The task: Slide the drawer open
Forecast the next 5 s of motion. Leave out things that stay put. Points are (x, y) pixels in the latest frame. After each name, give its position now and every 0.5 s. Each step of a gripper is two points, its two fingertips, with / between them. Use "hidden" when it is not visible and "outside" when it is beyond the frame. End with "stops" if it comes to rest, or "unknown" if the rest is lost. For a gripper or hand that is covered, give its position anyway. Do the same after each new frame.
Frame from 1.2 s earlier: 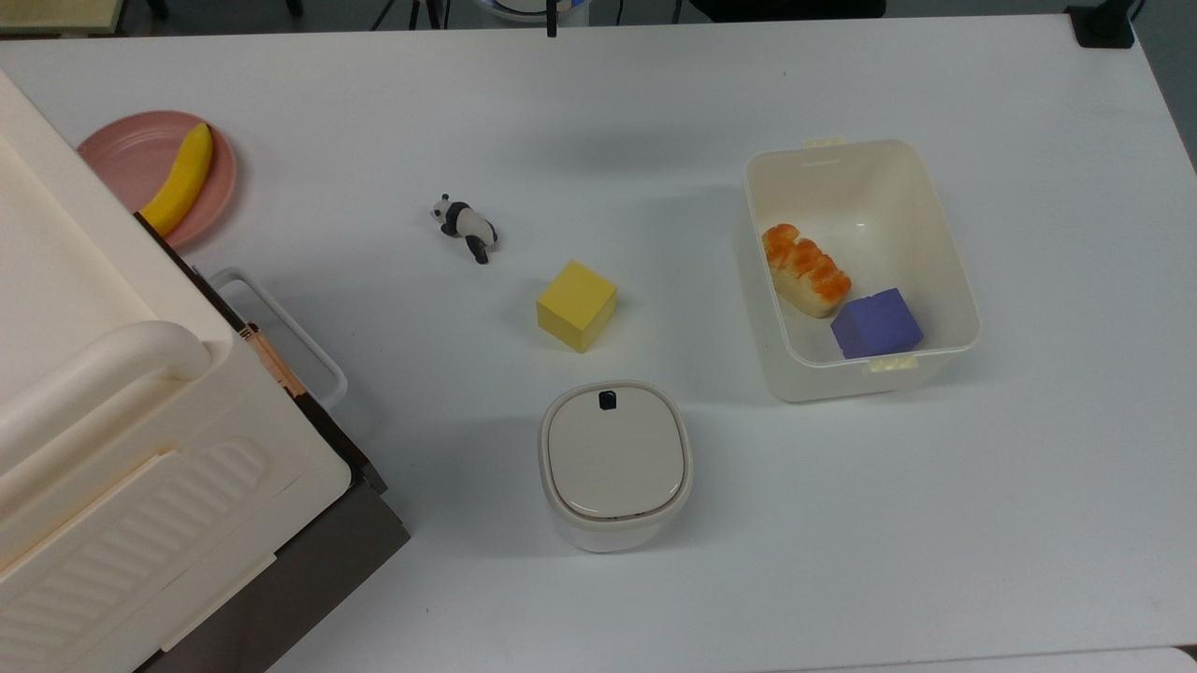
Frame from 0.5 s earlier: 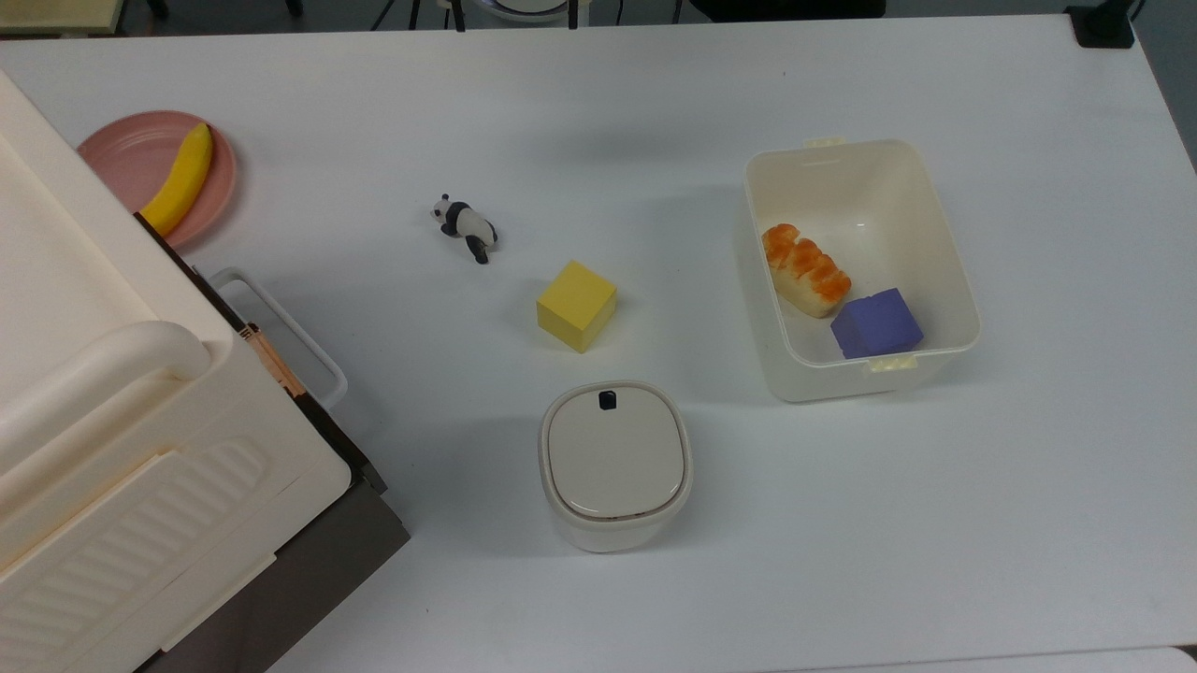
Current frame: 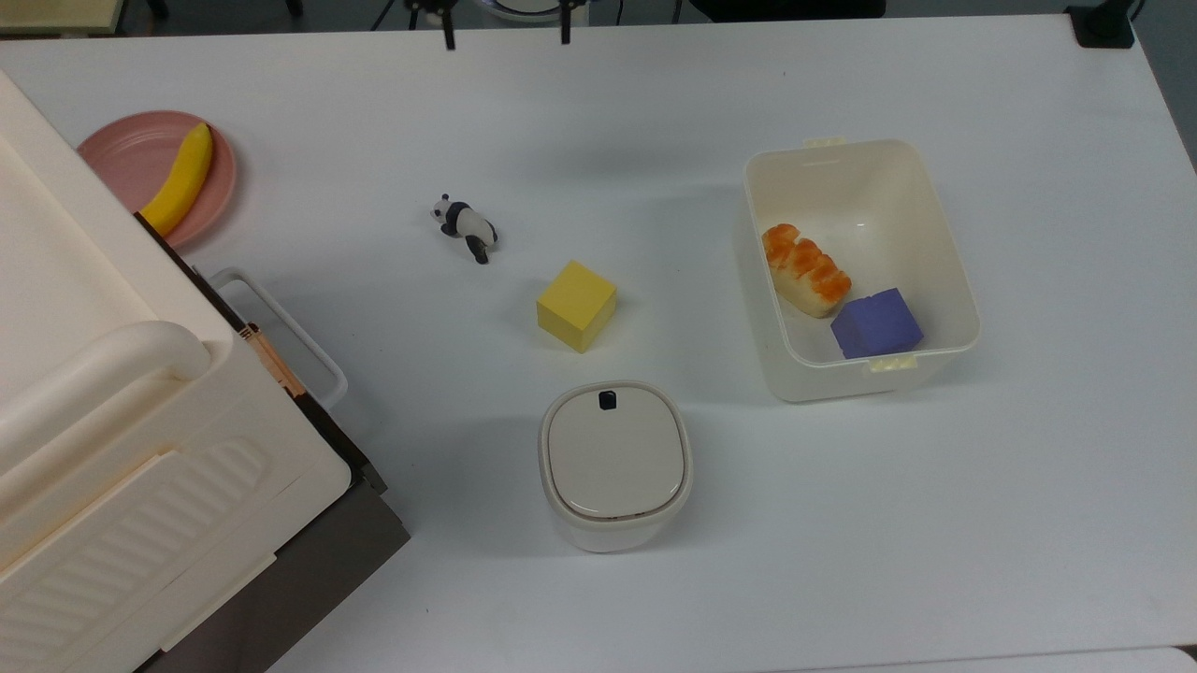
gripper: (457, 42)/(560, 37) (396, 122)/(488, 94) (309, 239)/(402, 215) (266, 295)/(361, 273) (258, 333)/(351, 310) (277, 341)/(368, 315) (289, 344)/(381, 318) (264, 340)/(356, 316) (276, 343)/(348, 324) (287, 343)/(338, 330) (277, 339)/(306, 332)

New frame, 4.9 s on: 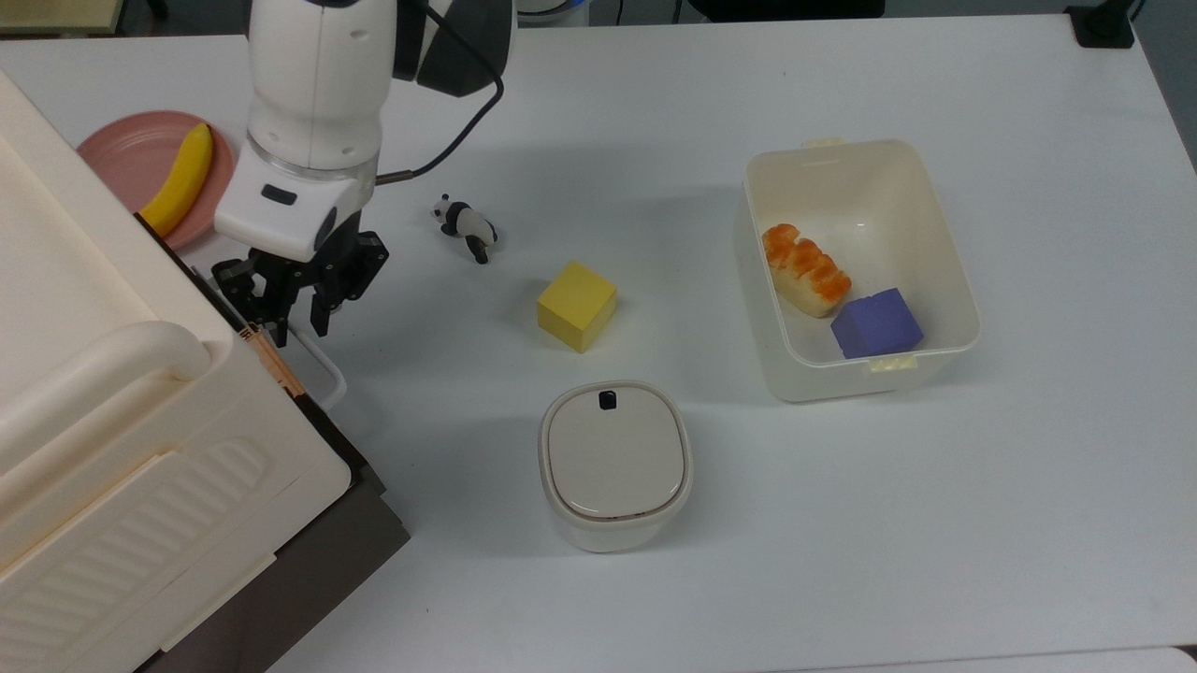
wooden drawer with white handle: (170, 413) (167, 415) (167, 415) (168, 415) (199, 394) (257, 357) (271, 348) stops
gripper: (280, 341)/(318, 332) (282, 339)/(303, 334) (288, 339)/(301, 335) (290, 339)/(303, 336) (317, 323)/(329, 319) (378, 288)/(388, 284) (495, 245)/(496, 245) (491, 244)/(494, 243) (443, 157)/(519, 151) (401, 37)/(505, 54) (407, 45)/(511, 57)

